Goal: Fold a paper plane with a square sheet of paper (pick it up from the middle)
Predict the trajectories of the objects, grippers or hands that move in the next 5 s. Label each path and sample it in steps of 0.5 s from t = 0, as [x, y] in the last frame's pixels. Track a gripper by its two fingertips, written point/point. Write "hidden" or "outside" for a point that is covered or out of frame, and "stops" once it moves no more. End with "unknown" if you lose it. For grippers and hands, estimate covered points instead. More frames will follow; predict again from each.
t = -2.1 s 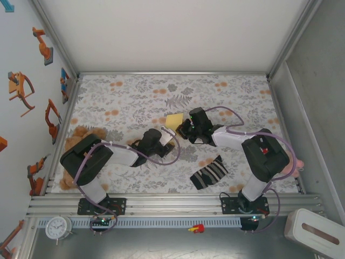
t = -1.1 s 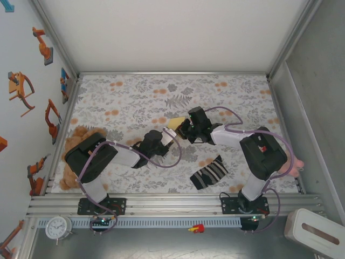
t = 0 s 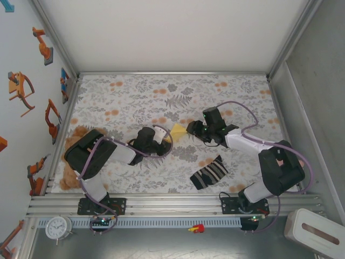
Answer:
robot's left gripper: [170, 143]/[172, 145] [172, 144]/[174, 145] [173, 143]/[175, 144] [172, 144]/[175, 145] [169, 146]/[173, 147] [167, 143]/[171, 144] [167, 146]/[170, 147] [167, 147]/[169, 148] [168, 147]/[169, 148] [170, 150]/[171, 150] [170, 150]/[171, 150]
robot's right gripper: [188, 129]/[195, 133] [182, 135]/[191, 138] [175, 133]/[185, 136] [176, 134]/[186, 137] [176, 134]/[186, 137] [176, 134]/[186, 137] [176, 134]/[186, 137] [176, 134]/[186, 137] [179, 136]/[189, 138] [177, 137]/[187, 139] [174, 136]/[183, 137]

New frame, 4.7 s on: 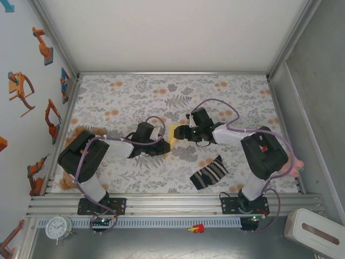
robot's left gripper: [170, 150]/[171, 150] [169, 150]/[172, 149] [164, 145]/[170, 144] [167, 148]/[171, 148] [168, 150]/[170, 150] [169, 149]/[170, 149] [169, 149]/[170, 148] [167, 148]/[170, 147] [163, 143]/[170, 141] [167, 144]/[172, 143] [169, 144]/[173, 143]

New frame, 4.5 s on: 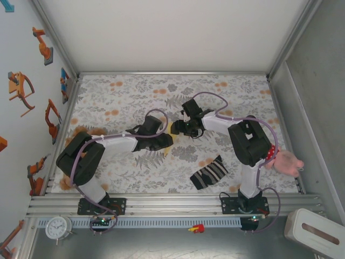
robot's left gripper: [167, 144]/[172, 143] [169, 144]/[173, 143] [170, 144]/[172, 144] [170, 145]/[170, 145] [171, 145]/[171, 145] [171, 145]/[171, 145] [165, 142]/[169, 141] [164, 147]/[171, 145] [164, 150]/[168, 148] stops
robot's right gripper: [173, 133]/[184, 134] [173, 133]/[184, 134] [173, 132]/[184, 134] [179, 128]/[188, 129] [174, 131]/[182, 131] [173, 130]/[181, 130] [172, 130]/[181, 131] [171, 129]/[181, 131] [171, 129]/[182, 131] [171, 129]/[182, 131] [178, 126]/[189, 128]

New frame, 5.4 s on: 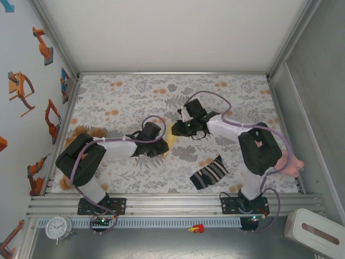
robot's left gripper: [165, 150]/[168, 149] [165, 150]/[168, 149] [165, 150]/[167, 150] [165, 150]/[167, 150] [165, 139]/[167, 138] [170, 144]/[171, 144] [171, 145]/[172, 145] [169, 150]/[170, 150] [169, 154]/[169, 154] [164, 156]/[164, 156] [166, 148]/[167, 148]
robot's right gripper: [172, 132]/[175, 133] [169, 135]/[171, 135] [170, 137]/[171, 137] [170, 138]/[172, 138] stops

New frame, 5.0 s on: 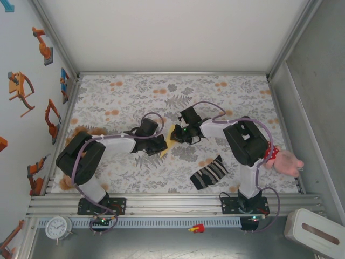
yellow paper sheet: [172, 138] [172, 138] [173, 138] [173, 138] [173, 138] [173, 138] [172, 138] [158, 131] [158, 132] [162, 135] [165, 136]
robot's left gripper: [166, 148]/[167, 148] [166, 149]/[166, 149] [166, 149]/[166, 149] [165, 149]/[167, 149] [146, 133]/[157, 129] [127, 143]/[143, 136] [126, 145]/[142, 137] [120, 148]/[135, 138] [126, 146]/[138, 137] [147, 142]/[153, 138] [155, 135]/[158, 133]
robot's right gripper: [171, 139]/[171, 139] [172, 139]/[173, 139] [184, 132]/[184, 132] [196, 123]/[197, 123] [183, 127]/[192, 130] [173, 137]/[183, 141] [178, 139]/[179, 139] [163, 123]/[163, 123] [165, 133]/[165, 133] [170, 132]/[170, 132] [171, 133]/[171, 133]

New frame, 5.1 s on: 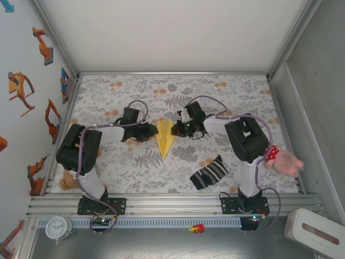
yellow paper sheet: [165, 136] [165, 134] [164, 135] [163, 135] [162, 135] [163, 136] [173, 130] [190, 116] [194, 111] stops
robot's left gripper: [156, 135]/[159, 133] [154, 134]/[155, 133] [154, 134]/[154, 134] [154, 135]/[154, 135] [154, 135]/[154, 135] [154, 135]/[154, 135] [145, 133]/[151, 129] [125, 139]/[137, 131] stops
robot's right gripper: [171, 133]/[171, 133] [176, 133]/[176, 133] [176, 133]/[179, 134] [168, 139]/[177, 139] [157, 144]/[166, 143] [160, 143]/[166, 143] [169, 141]/[169, 141] [195, 121]/[196, 121] [193, 118]/[197, 118] [193, 118]/[196, 118] [191, 115]/[197, 115]

